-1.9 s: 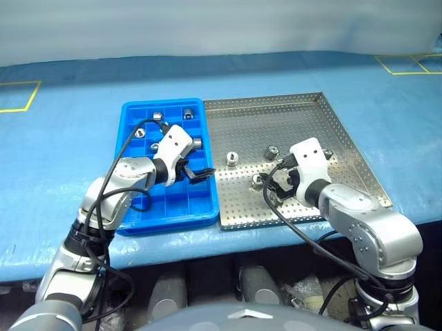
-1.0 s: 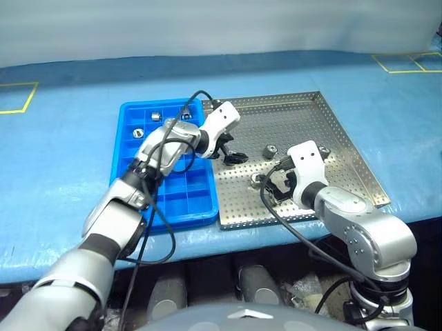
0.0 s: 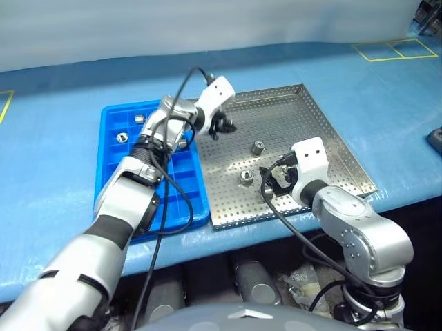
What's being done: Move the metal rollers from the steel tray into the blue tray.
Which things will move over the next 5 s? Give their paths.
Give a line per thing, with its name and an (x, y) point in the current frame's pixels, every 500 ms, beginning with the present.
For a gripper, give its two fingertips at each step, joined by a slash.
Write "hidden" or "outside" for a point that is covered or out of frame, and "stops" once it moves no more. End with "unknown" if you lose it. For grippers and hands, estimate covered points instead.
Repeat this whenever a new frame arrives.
metal roller: (222, 124) (160, 136) (143, 159) hidden (123, 169) (129, 166) (139, 161) (148, 158) hidden hidden (118, 172)
metal roller: (247, 177) hidden hidden (260, 181) (250, 177) (218, 175) (177, 174) (148, 174) (159, 178) (153, 186) (141, 195)
metal roller: (267, 193) hidden hidden (278, 197) (269, 193) hidden hidden hidden hidden hidden (263, 192)
metal roller: (258, 148) (274, 152) (276, 152) (274, 152) (261, 149) (266, 150) (276, 153) (285, 156) (283, 155) (271, 152) (256, 148)
metal roller: (290, 168) (305, 172) (309, 173) hidden (292, 167) (298, 170) (308, 175) (316, 179) (314, 178) (303, 173) (288, 166)
metal roller: hidden (325, 153) (329, 155) (327, 154) (312, 148) (317, 151) (328, 157) (338, 161) (336, 160) (323, 154) (306, 146)
left gripper: (227, 119)/(235, 128) (158, 130)/(169, 134) (139, 154)/(151, 157) (215, 126)/(240, 141) (240, 157)/(257, 176) (214, 166)/(230, 181) (172, 169)/(188, 178) (141, 174)/(157, 177) (152, 166)/(177, 176) (209, 167)/(229, 185) (256, 173)/(269, 196)
right gripper: (260, 167)/(286, 154) (213, 160)/(240, 144) (207, 163)/(233, 141) (249, 158)/(281, 142) (267, 163)/(302, 151) (248, 167)/(280, 152) (218, 171)/(245, 150) (193, 174)/(218, 149) (209, 168)/(234, 147) (244, 178)/(274, 161) (268, 187)/(301, 174)

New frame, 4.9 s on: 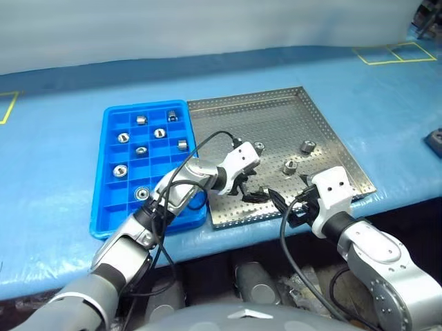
metal roller: (120, 171) (109, 177) (127, 169) (138, 163) (139, 162) hidden hidden hidden hidden hidden (136, 163)
metal roller: (142, 194) (134, 198) hidden hidden (160, 185) (166, 183) (159, 186) (156, 187) (157, 187) (157, 187) hidden
metal roller: (264, 193) (256, 186) hidden hidden (264, 157) hidden (261, 157) (261, 156) (262, 156) hidden hidden
metal roller: (258, 148) (247, 147) hidden (274, 153) (276, 156) hidden (271, 153) hidden hidden hidden (249, 108)
metal roller: (290, 167) (279, 163) (296, 169) (308, 174) (309, 175) (316, 178) hidden (305, 172) (306, 173) (306, 173) hidden
metal roller: (308, 147) (296, 141) (315, 150) (328, 156) (329, 157) (337, 160) (328, 156) stops
left gripper: (256, 172)/(270, 197) (257, 177)/(263, 190) (233, 157)/(242, 168) (209, 139)/(221, 146) (174, 134)/(189, 141) (171, 137)/(186, 142) (158, 126)/(172, 130) (152, 126)/(166, 129) (153, 128)/(167, 132) (155, 129)/(169, 132) (179, 131)/(192, 134)
right gripper: (268, 189)/(301, 175) (267, 181)/(300, 168) (239, 170)/(270, 155) (213, 158)/(242, 144) (187, 152)/(209, 137) (235, 154)/(261, 143) (261, 148)/(290, 143) (256, 145)/(287, 141) (252, 149)/(275, 145) (262, 145)/(277, 142) (255, 118)/(265, 117)

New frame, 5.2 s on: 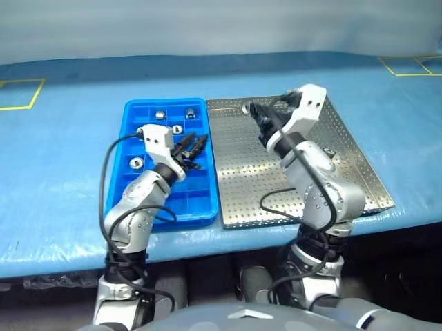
metal roller: (136, 163) (129, 166) (130, 166) (131, 165) (133, 165) (133, 165) (133, 165) (133, 165) (133, 165) (133, 165) (148, 159)
metal roller: hidden hidden (151, 189) (153, 188) (154, 188) (154, 188) (154, 188) (154, 188) hidden (154, 188) (167, 183)
metal roller: hidden (239, 108) (213, 101) (224, 109) (218, 107) (213, 108) (212, 108) (212, 109) (200, 119) (135, 121) (122, 177)
metal roller: (249, 108) (233, 97) (211, 85) (222, 95) (215, 93) (211, 92) (209, 94) (210, 94) (236, 99) (220, 153) (174, 169)
metal roller: hidden hidden hidden hidden hidden hidden hidden hidden hidden (303, 172) (318, 181)
metal roller: (327, 154) hidden (320, 151) (322, 152) (323, 153) (323, 153) (323, 153) (323, 153) (325, 153) (324, 153) (340, 163)
left gripper: (195, 133)/(207, 134) (212, 137)/(224, 139) (226, 128)/(239, 134) (205, 124)/(225, 131) (203, 114)/(236, 130) (202, 106)/(235, 123) (198, 95)/(231, 116) (202, 102)/(222, 113) (193, 116)/(210, 120) (128, 119)/(149, 123) (115, 174)/(135, 177)
right gripper: (248, 103)/(256, 104) (239, 94)/(239, 103) (218, 81)/(218, 93) (229, 92)/(229, 101) (221, 90)/(222, 99) (216, 89)/(217, 99) (215, 90)/(215, 100) (215, 91)/(216, 101) (240, 96)/(241, 105) (219, 152)/(227, 148) (173, 169)/(180, 162)

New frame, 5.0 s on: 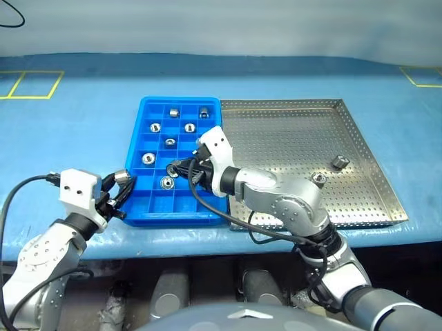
metal roller: (148, 159) (147, 159) (146, 160) (143, 161) (135, 164) (135, 164) (135, 164) (142, 161) (144, 161) hidden hidden
metal roller: (167, 183) (166, 183) (165, 184) (165, 184) hidden hidden (156, 188) (162, 185) (163, 185) hidden hidden
metal roller: (122, 177) hidden hidden hidden hidden hidden (128, 213) (135, 208) hidden hidden hidden
metal roller: (174, 169) (185, 159) (186, 158) (180, 162) (175, 163) (174, 163) (173, 163) (180, 162) (181, 161) (175, 163) (174, 163)
metal roller: (318, 181) (317, 180) (315, 179) (315, 179) hidden hidden hidden (201, 183) (201, 183) (197, 181) (196, 181)
metal roller: (340, 163) (339, 162) (338, 161) (338, 161) hidden hidden (325, 154) (333, 159) (335, 160) hidden hidden
left gripper: (115, 174)/(135, 177) (123, 176)/(151, 185) (136, 164)/(167, 175) (155, 156)/(184, 167) (182, 151)/(211, 163) (166, 149)/(195, 160) (144, 148)/(175, 156) (137, 156)/(169, 164) (150, 149)/(181, 161) (166, 148)/(194, 161) (170, 148)/(199, 162)
right gripper: (173, 169)/(180, 162) (184, 158)/(191, 152) (184, 156)/(195, 149) (209, 160)/(230, 151) (285, 156)/(318, 152) (268, 154)/(292, 150) (242, 148)/(254, 143) (200, 179)/(214, 170) (232, 145)/(259, 136) (303, 133)/(332, 148) (321, 144)/(339, 157)

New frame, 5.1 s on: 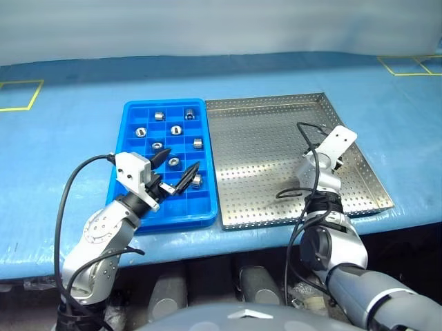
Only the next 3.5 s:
metal roller: hidden (156, 187) (162, 185) (165, 184) (164, 184) (162, 185) (157, 187) (158, 187)
metal roller: (174, 163) (173, 163) (181, 162) (183, 161) (182, 161) (180, 162) (175, 163) (176, 163)
metal roller: hidden hidden (175, 183) (180, 200) (181, 202) (179, 203) (175, 204) (175, 204)
left gripper: (171, 148)/(200, 162) (151, 146)/(180, 159) (116, 172)/(148, 181) (121, 166)/(153, 178) (136, 146)/(168, 160) (151, 130)/(183, 144) (161, 132)/(190, 145) (162, 137)/(191, 150)
right gripper: (322, 147)/(336, 158) (255, 132)/(269, 129) (166, 191)/(180, 177) (165, 210)/(185, 190) (191, 179)/(218, 158) (238, 138)/(271, 126) (251, 165)/(281, 152) (244, 168)/(275, 154)

